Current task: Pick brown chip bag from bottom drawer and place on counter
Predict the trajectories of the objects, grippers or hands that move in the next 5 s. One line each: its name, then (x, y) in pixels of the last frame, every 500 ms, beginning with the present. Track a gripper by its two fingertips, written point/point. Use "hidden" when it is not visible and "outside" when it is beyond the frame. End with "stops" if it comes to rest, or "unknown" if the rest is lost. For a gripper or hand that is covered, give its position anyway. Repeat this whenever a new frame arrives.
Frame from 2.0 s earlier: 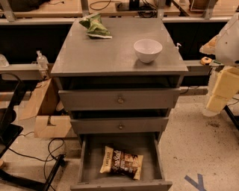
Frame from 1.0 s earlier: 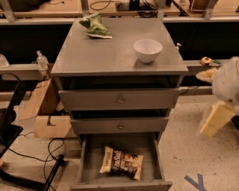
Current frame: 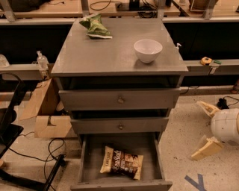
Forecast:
robot gripper with yellow fingers: (197, 103)/(191, 158) (191, 105)/(185, 159) (175, 119)/(166, 165) (161, 131)/(149, 171) (153, 137)/(142, 174) (150, 137)/(139, 172) (142, 135)/(132, 166) (140, 136)/(130, 164) (138, 136)/(128, 163) (133, 139)/(123, 165) (126, 144)/(116, 169)

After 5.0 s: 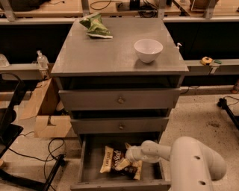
brown chip bag: (122, 163) (121, 163) (121, 164) (121, 164) (121, 164) (122, 164) (127, 162) (131, 157) (131, 147) (130, 134) (129, 114)
robot gripper with yellow fingers: (126, 144)/(116, 169) (124, 148)/(115, 169) (122, 152)/(115, 169) (121, 155)/(114, 169) (121, 156)/(114, 169) (122, 155)/(116, 168) (127, 153)/(121, 167) (131, 147)/(125, 163) (131, 136)/(126, 153) (130, 123)/(124, 140) (130, 102)/(123, 121)

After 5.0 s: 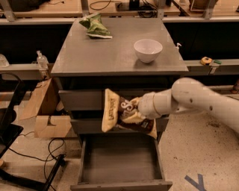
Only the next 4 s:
brown chip bag: (129, 114) (126, 76) (117, 46) (107, 30) (104, 16) (108, 11) (111, 11) (110, 25) (109, 40)
robot gripper with yellow fingers: (130, 102)/(123, 121) (127, 61)/(118, 81) (117, 30)/(108, 51) (108, 14)/(99, 35) (103, 2)/(95, 23) (107, 0)/(100, 17) (110, 0)/(103, 17) (108, 3)/(102, 20) (106, 6)/(101, 23)

